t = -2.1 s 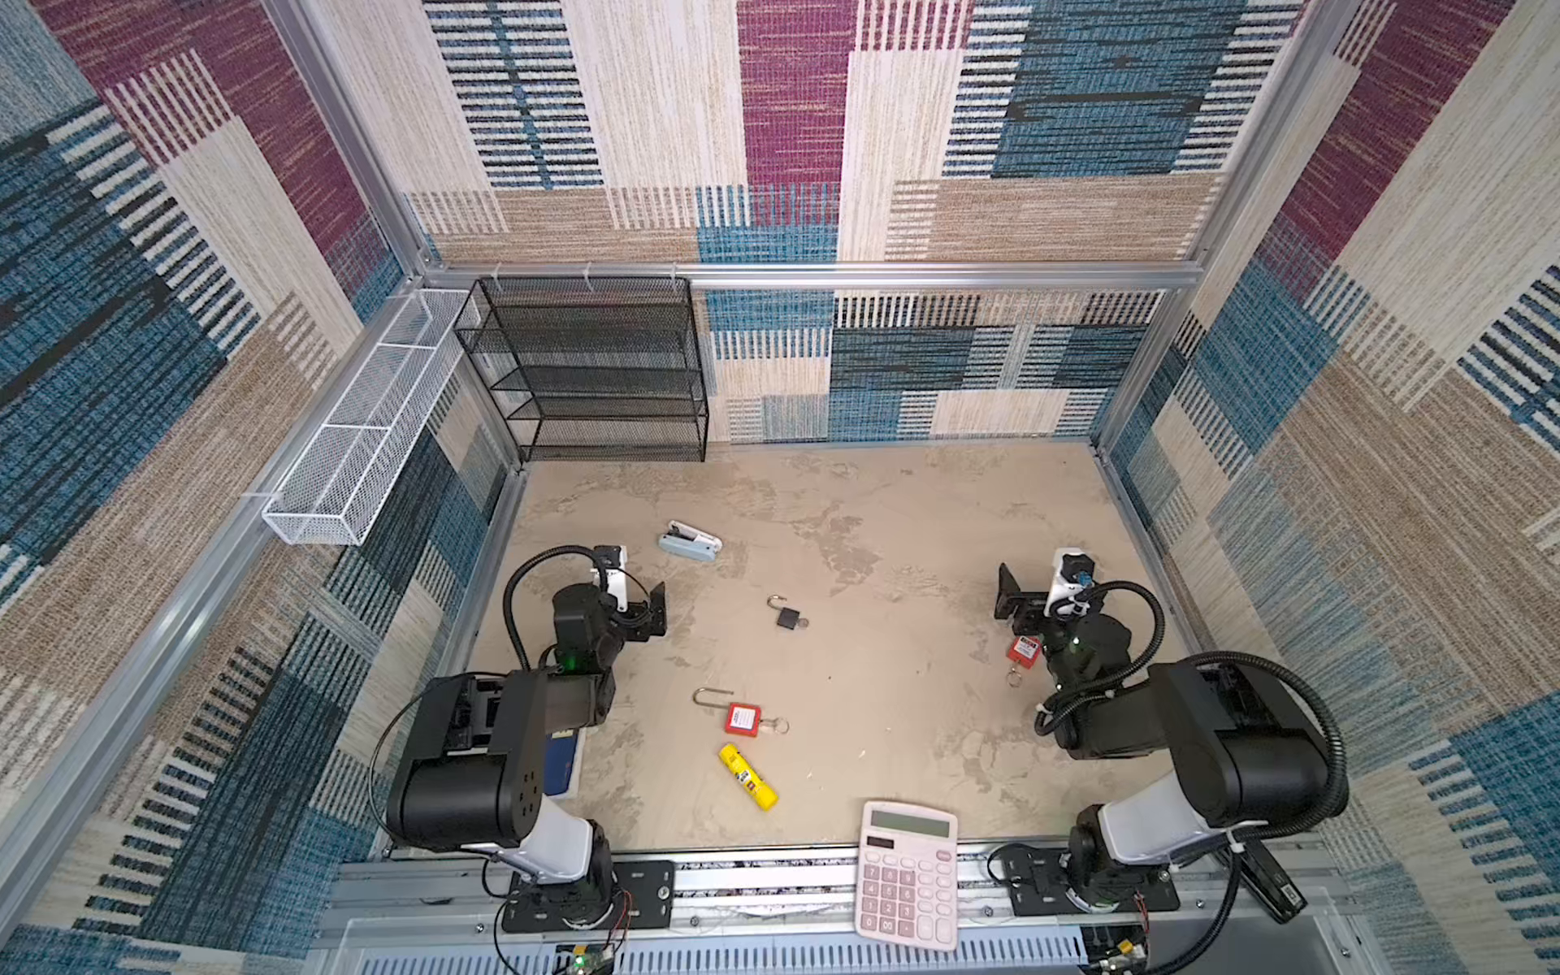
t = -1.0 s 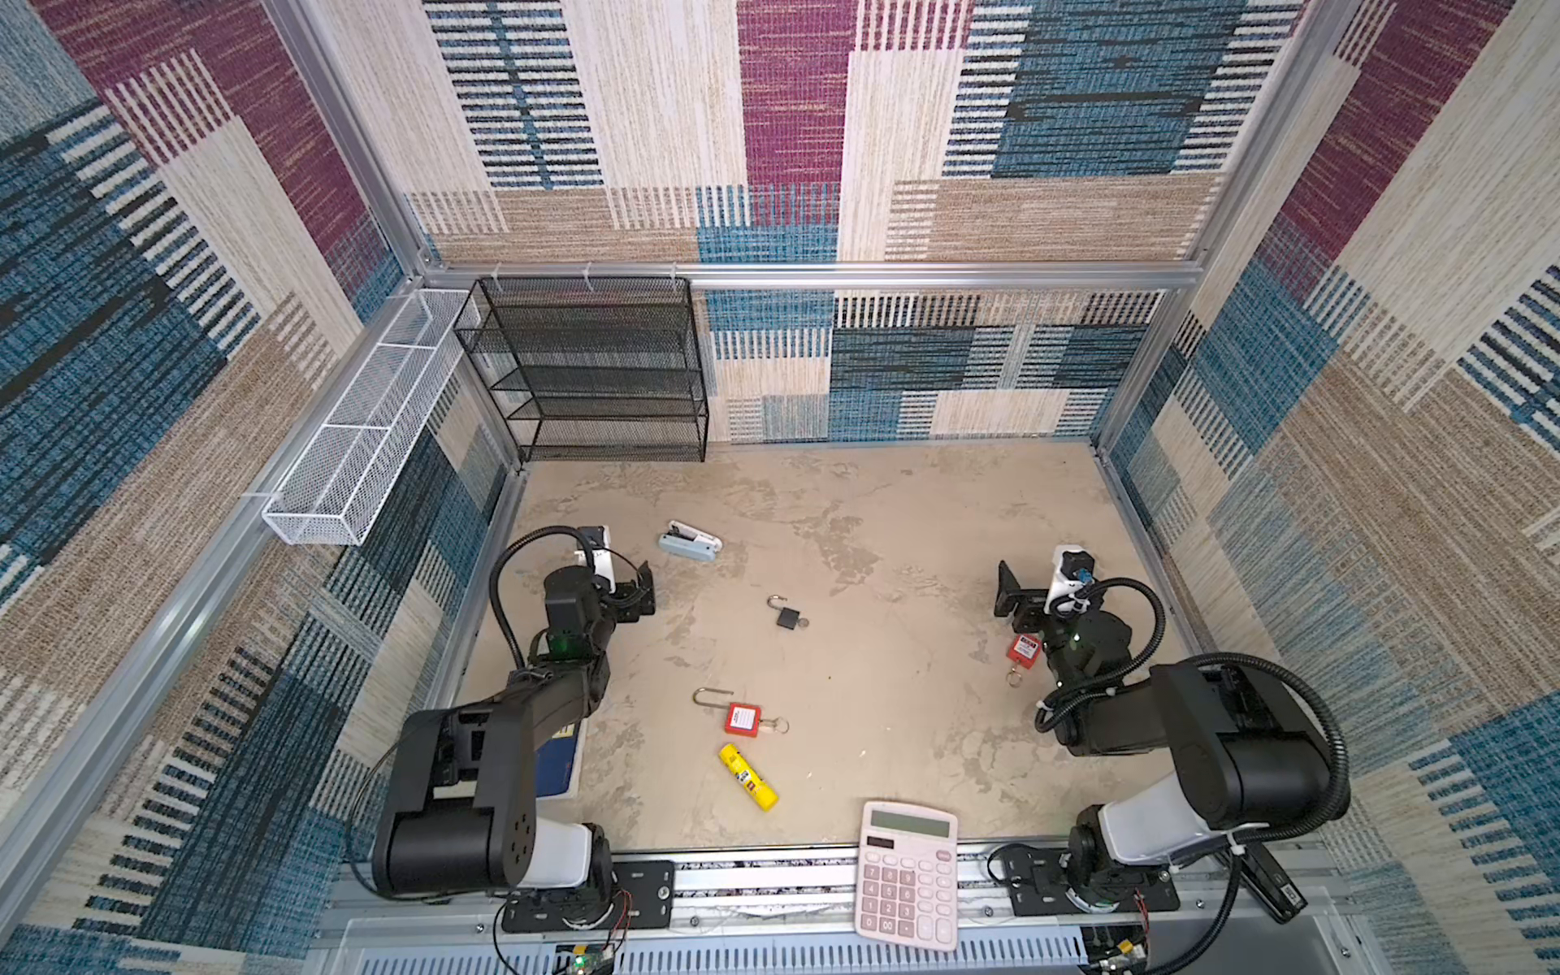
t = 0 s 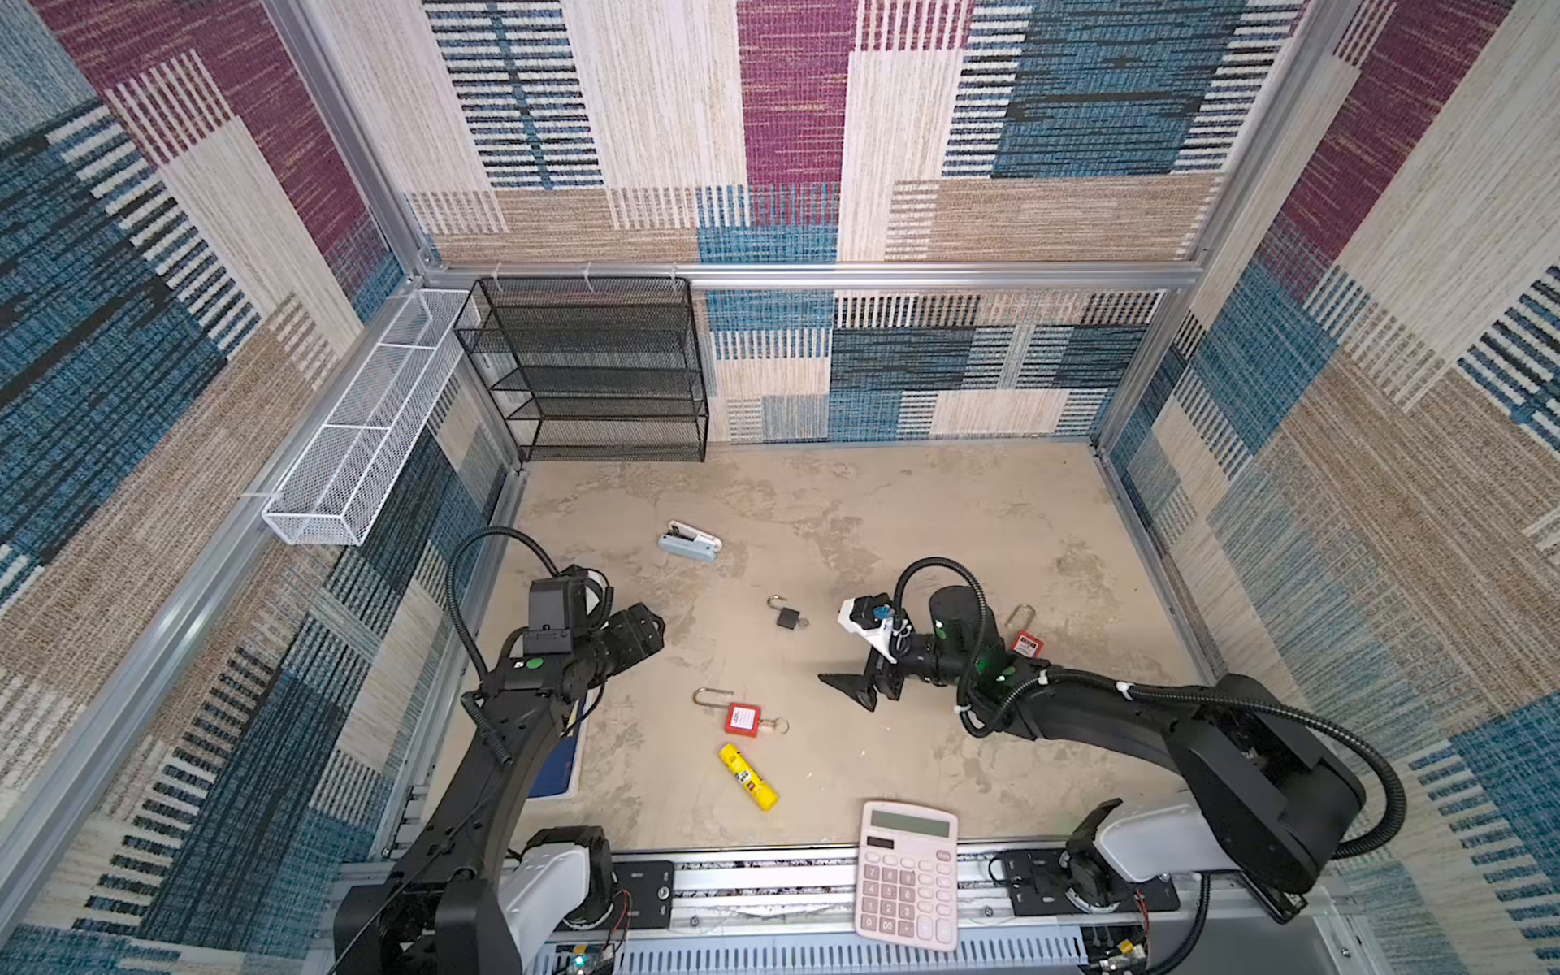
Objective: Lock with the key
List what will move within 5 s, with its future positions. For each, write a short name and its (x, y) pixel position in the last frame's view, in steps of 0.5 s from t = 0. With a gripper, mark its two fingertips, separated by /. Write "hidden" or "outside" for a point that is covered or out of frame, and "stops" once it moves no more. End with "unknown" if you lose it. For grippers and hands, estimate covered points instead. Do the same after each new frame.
red padlock: (734, 714) (734, 714) (734, 714) (734, 714) (730, 710) (726, 675) (724, 608) (731, 574) (734, 570) (734, 568) (740, 543)
robot's left gripper: (619, 649)/(662, 624) (637, 670)/(675, 643) (640, 673)/(677, 645) (644, 678)/(679, 650) (650, 686)/(682, 658) (657, 677)/(687, 651) (685, 610)/(713, 592) (714, 583)/(740, 570) (728, 581)/(747, 569) (739, 571)/(744, 567) (741, 548)/(746, 544)
robot's right gripper: (820, 677)/(840, 616) (780, 726)/(782, 664) (760, 747)/(757, 696) (754, 741)/(753, 702) (746, 734)/(746, 700) (745, 722)/(747, 695) (736, 626)/(742, 598) (746, 595)/(752, 566) (750, 591)/(755, 560) (746, 590)/(750, 559) (764, 571)/(777, 507)

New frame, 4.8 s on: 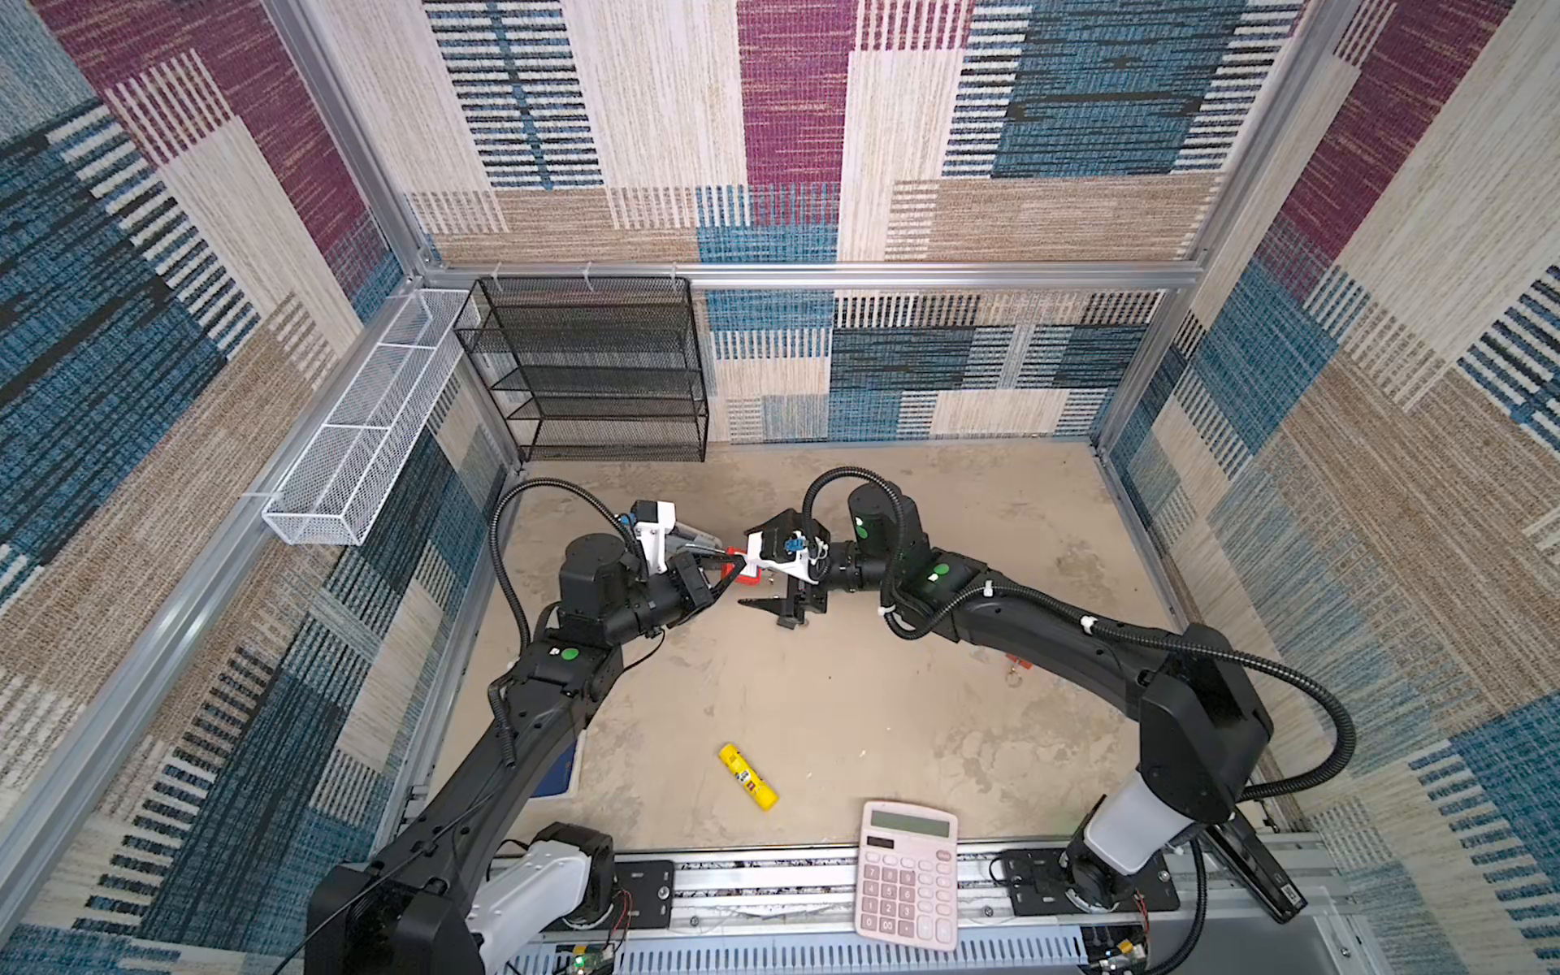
red padlock: (731, 568) (756, 493) (769, 459) (774, 448) (775, 448) (776, 450) (786, 444) (799, 440) (797, 450) stops
small silver key: hidden (804, 483) (810, 466) (816, 453) hidden hidden hidden hidden hidden hidden hidden
robot's left gripper: (737, 565)/(742, 561) (764, 489)/(766, 488) (774, 450)/(776, 452) (781, 445)/(781, 447) (783, 446)/(782, 449) (782, 450)/(782, 453) (773, 460)/(777, 468) (731, 446)/(739, 458) stops
robot's right gripper: (741, 599)/(748, 534) (832, 479)/(867, 429) (838, 459)/(843, 438) (810, 465)/(804, 443) (796, 459)/(792, 448) (791, 454)/(790, 450) (804, 448)/(802, 443) (818, 446)/(816, 441) (817, 453)/(815, 447) (815, 451)/(813, 445) (806, 448)/(802, 443)

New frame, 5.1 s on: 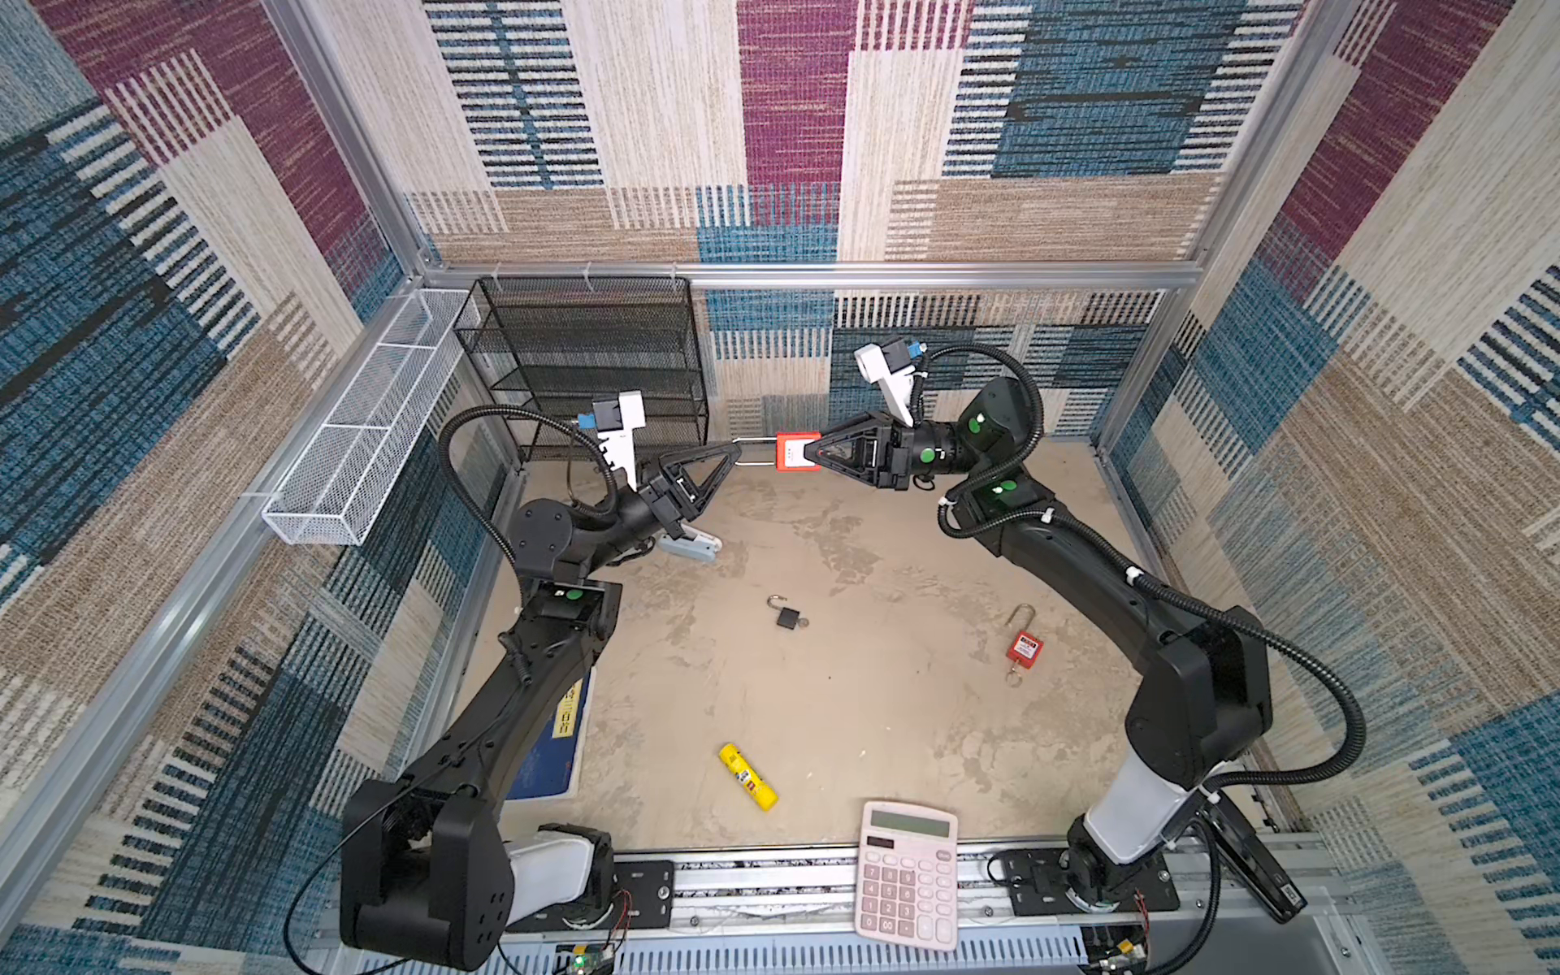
robot's left gripper: (738, 449)/(738, 449) (747, 444)/(748, 445) (763, 444)/(767, 453) (780, 450)/(783, 460) (786, 448)/(788, 452) stops

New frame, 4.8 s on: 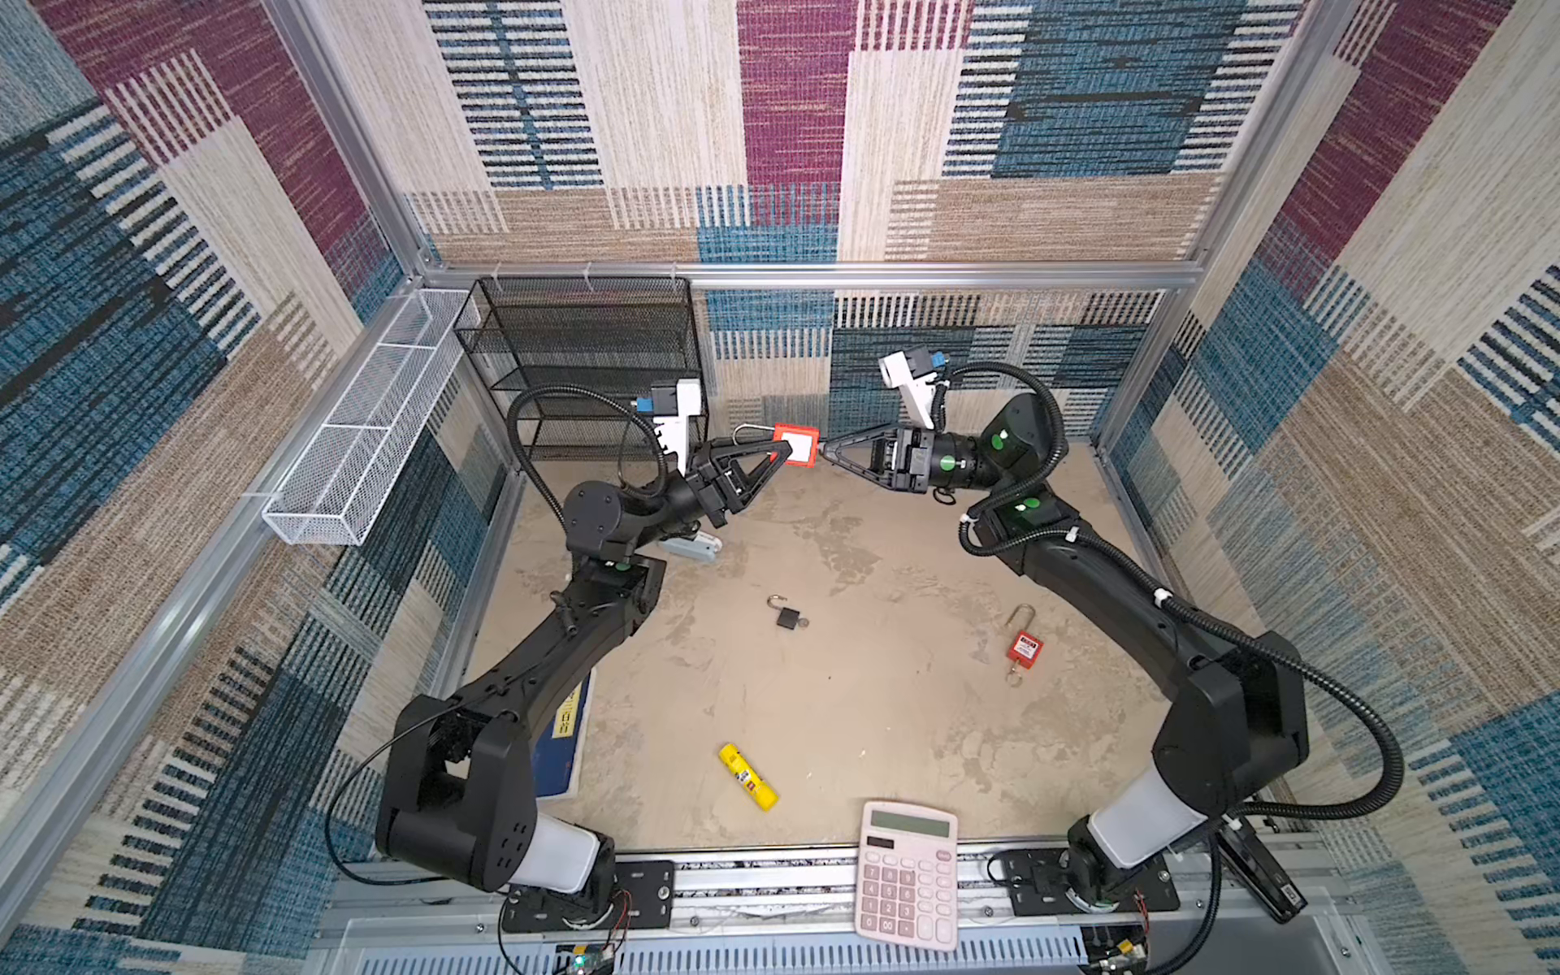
red padlock: (787, 444) (786, 444) (786, 444) (789, 444) (782, 444) (776, 439) (756, 444) (747, 525) (746, 622) (740, 654) (738, 656)
small silver key: (826, 451) (825, 451) (827, 451) (829, 451) (823, 449) (823, 443) (841, 433) (861, 430) (875, 434) stops
robot's left gripper: (786, 440)/(787, 445) (785, 442)/(786, 447) (785, 441)/(787, 446) (787, 441)/(789, 446) (779, 439)/(780, 444) (775, 435)/(776, 439) (749, 433)/(750, 436) (747, 510)/(753, 512) (751, 634)/(755, 640) (743, 653)/(746, 659) (740, 656)/(743, 661)
robot's right gripper: (824, 450)/(820, 448) (824, 448)/(819, 447) (824, 454)/(821, 453) (825, 455)/(824, 454) (819, 451)/(818, 449) (818, 447)/(818, 445) (843, 440)/(843, 438) (884, 435)/(884, 433) (888, 442)/(889, 440) stops

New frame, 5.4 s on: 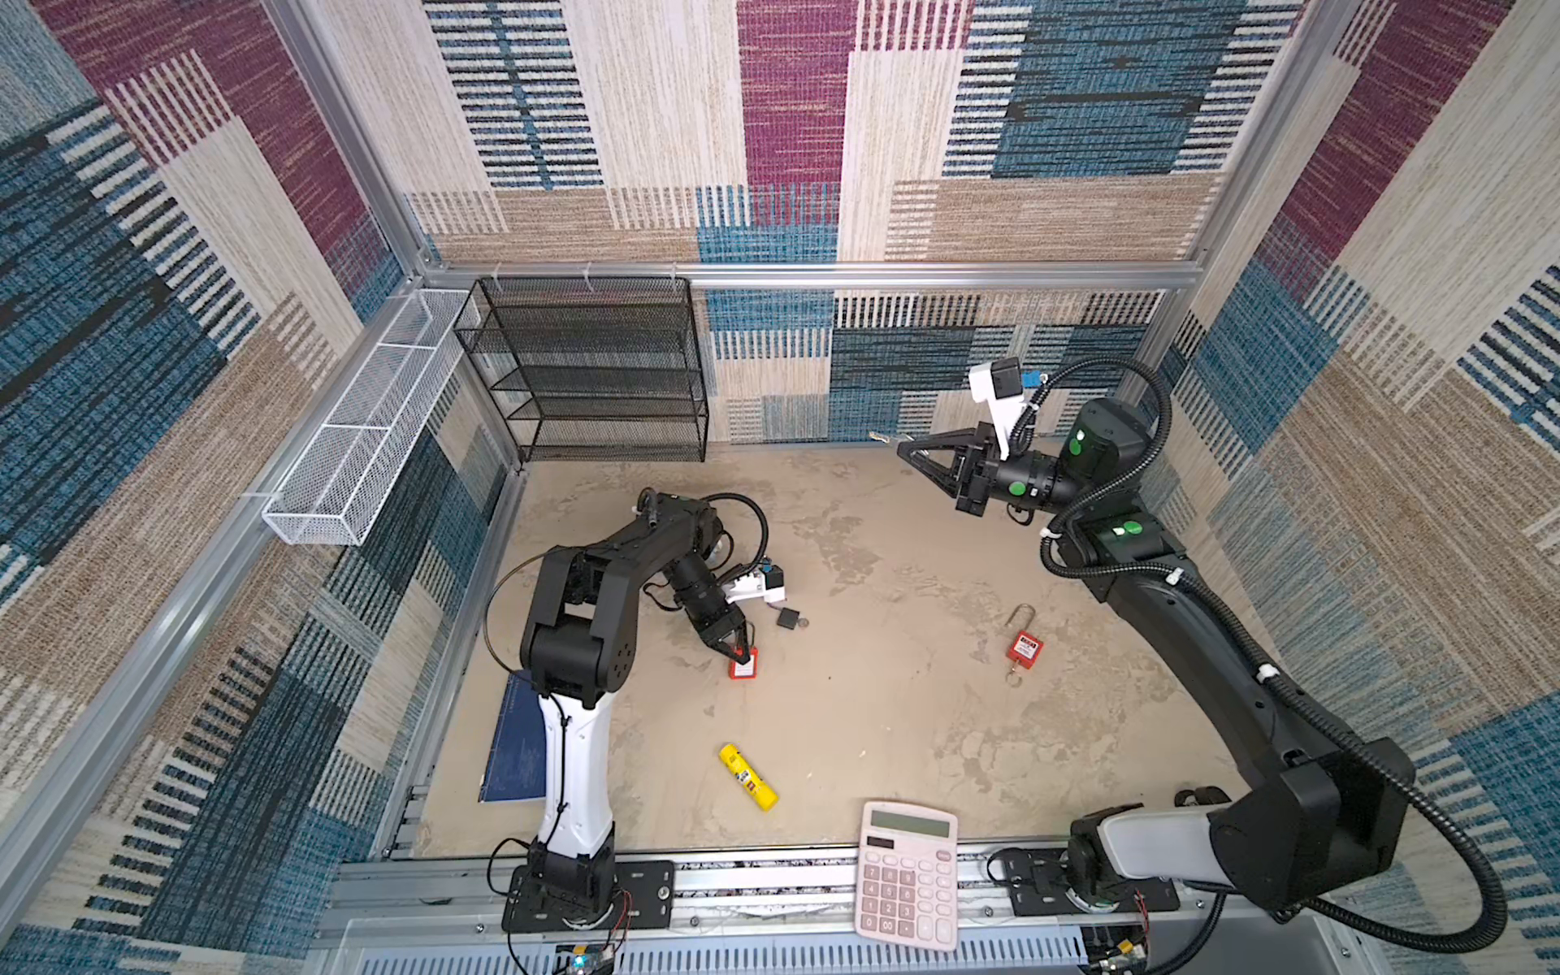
small silver key: (887, 441) (888, 443) (866, 511) (819, 611) (791, 648) (783, 647) stops
robot's left gripper: (742, 656)/(746, 662) (730, 632)/(739, 649) (712, 587)/(728, 605) (693, 595)/(722, 601) (692, 595)/(720, 597) (696, 609)/(724, 609) stops
robot's right gripper: (900, 448)/(901, 446) (901, 446)/(902, 444) (891, 505)/(893, 506) (823, 616)/(824, 618) (783, 657)/(784, 661) (772, 657)/(773, 660) (775, 647)/(776, 650) (773, 642)/(778, 661) (766, 619)/(783, 671) (780, 598)/(797, 652) (769, 602)/(785, 655)

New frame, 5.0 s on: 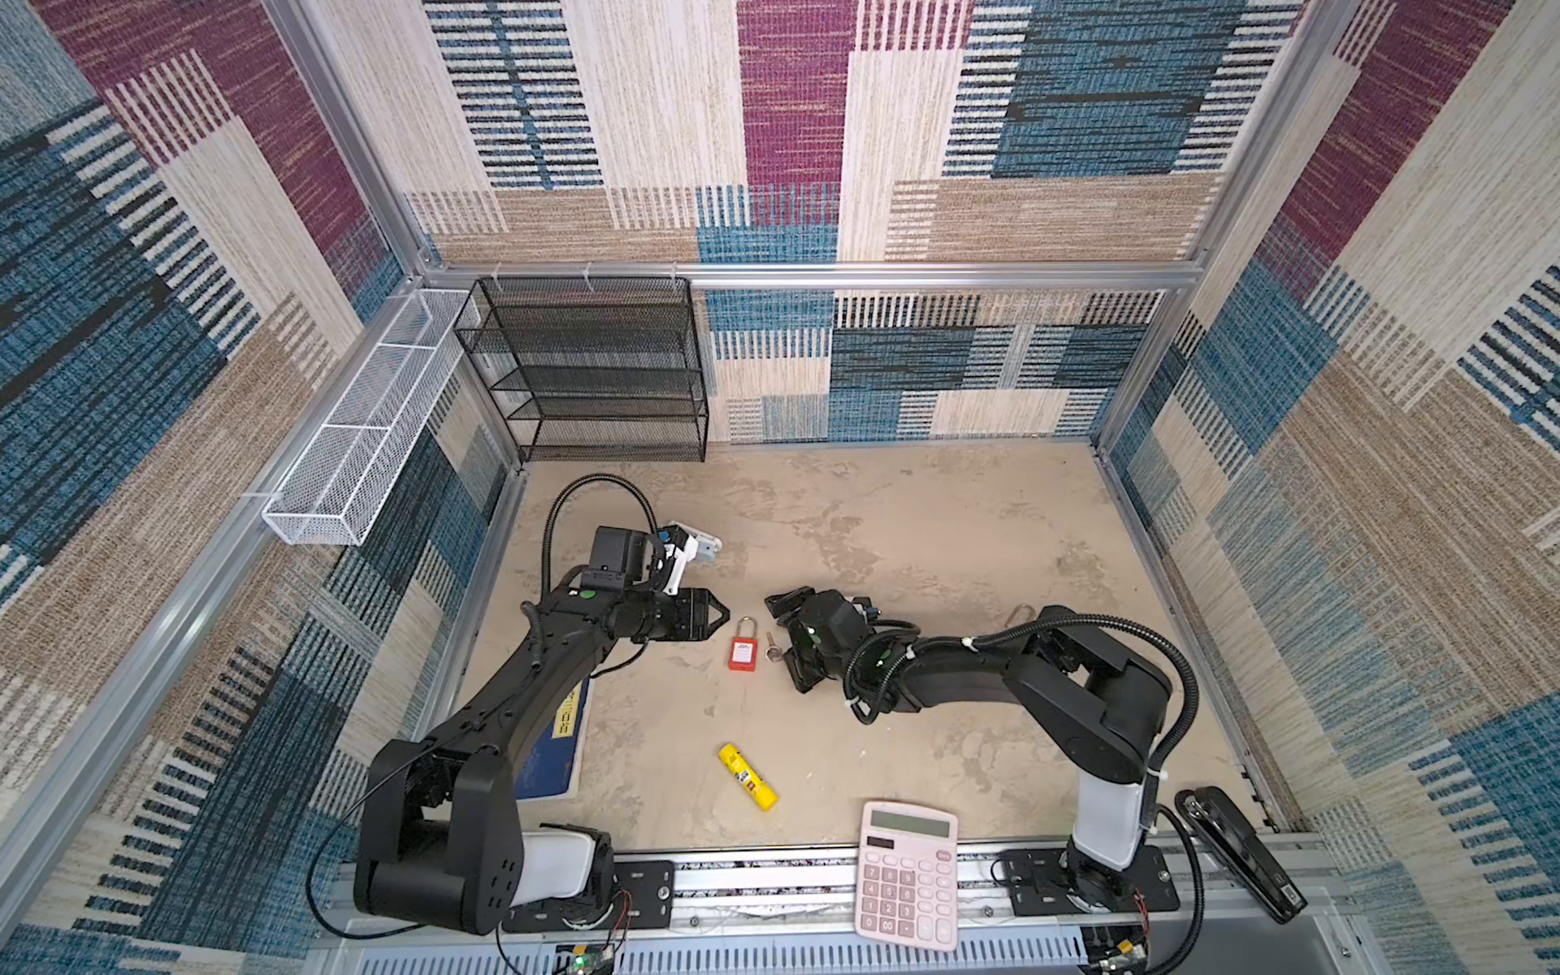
small black padlock: (785, 614) (785, 614) (785, 614) (785, 614) (785, 614) (785, 614) (788, 616) (789, 569) (795, 505) (801, 465) (799, 453)
robot's left gripper: (700, 616)/(728, 615) (702, 616)/(729, 615) (703, 619)/(730, 617) (704, 620)/(731, 617) (703, 627)/(730, 623) (704, 628)/(731, 624) (704, 620)/(731, 616) (717, 583)/(742, 581) (728, 499)/(755, 516) (765, 463)/(784, 476) (790, 458)/(804, 468)
robot's right gripper: (768, 602)/(785, 655) (787, 575)/(814, 619) (787, 608)/(828, 575) (798, 641)/(818, 613) (794, 639)/(809, 618) (785, 630)/(798, 609) (784, 628)/(792, 613) (786, 586)/(796, 569) (779, 514)/(788, 490) (808, 480)/(819, 454) (798, 483)/(808, 455)

